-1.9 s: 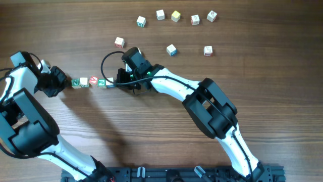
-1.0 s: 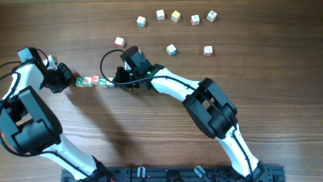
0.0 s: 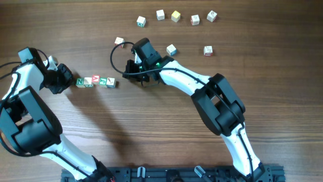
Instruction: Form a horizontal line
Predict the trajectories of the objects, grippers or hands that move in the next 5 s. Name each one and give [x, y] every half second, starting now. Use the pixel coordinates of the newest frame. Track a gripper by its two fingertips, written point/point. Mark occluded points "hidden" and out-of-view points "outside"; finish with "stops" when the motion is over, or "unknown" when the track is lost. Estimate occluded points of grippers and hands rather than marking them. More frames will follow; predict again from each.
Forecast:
robot's left gripper: [76, 80]/[76, 80] [76, 80]/[76, 80] [76, 81]/[76, 81] [76, 81]/[76, 81] [76, 81]/[76, 81] [75, 81]/[75, 81] [67, 84]/[67, 84] [75, 48]/[75, 48] [92, 50]/[92, 50] [100, 57]/[100, 57] [95, 63]/[95, 63]
robot's right gripper: [123, 76]/[123, 76] [119, 83]/[120, 83] [119, 82]/[119, 82] [116, 80]/[116, 80] [116, 81]/[116, 81] [118, 82]/[118, 82] [129, 83]/[129, 83] [149, 77]/[150, 77] [158, 73]/[159, 73] [157, 71]/[159, 72] [156, 70]/[159, 72]

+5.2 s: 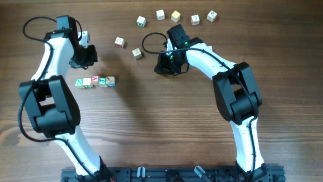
robot's left gripper: [93, 62]/[93, 62] [95, 67]/[95, 67] [98, 70]/[98, 70] [99, 72]/[99, 72] stops

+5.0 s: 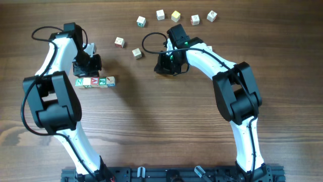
robot's left gripper: [99, 75]/[99, 75] [99, 75]/[99, 75] [99, 75]/[99, 75] [98, 70]/[98, 70] [98, 58]/[98, 58] [106, 71]/[106, 71] [114, 78]/[114, 78] [107, 87]/[107, 87] [104, 88]/[104, 88] [106, 90]/[106, 90] [106, 93]/[106, 93]

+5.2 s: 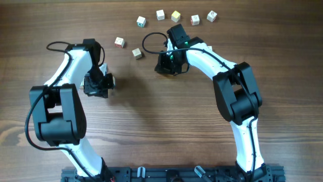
robot's left gripper: [107, 96]/[107, 96] [107, 90]/[107, 90] [105, 90]/[105, 90] [105, 88]/[105, 88] [104, 88]/[104, 88] [103, 88]/[103, 88] [103, 87]/[103, 87] [106, 89]/[106, 89] [102, 59]/[102, 59] [107, 69]/[107, 69] [105, 74]/[105, 74]

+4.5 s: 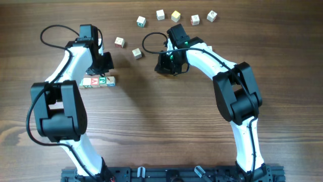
robot's left gripper: [107, 69]/[107, 69] [105, 74]/[105, 74] [102, 74]/[102, 74] [102, 74]/[102, 74] [102, 74]/[102, 74] [107, 69]/[107, 69] [111, 71]/[111, 71] [111, 73]/[111, 73] [111, 74]/[111, 74] [111, 74]/[111, 74] [114, 68]/[114, 68]

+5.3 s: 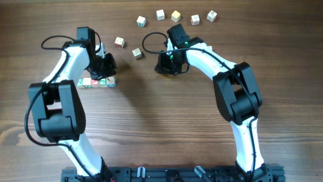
robot's left gripper: [116, 73]/[116, 73] [120, 71]/[120, 71] [123, 78]/[123, 78] [116, 80]/[116, 80] [116, 81]/[116, 81] [116, 82]/[116, 82] [116, 82]/[116, 82] [121, 75]/[121, 75] [104, 61]/[104, 61] [93, 62]/[93, 62] [91, 57]/[91, 57]

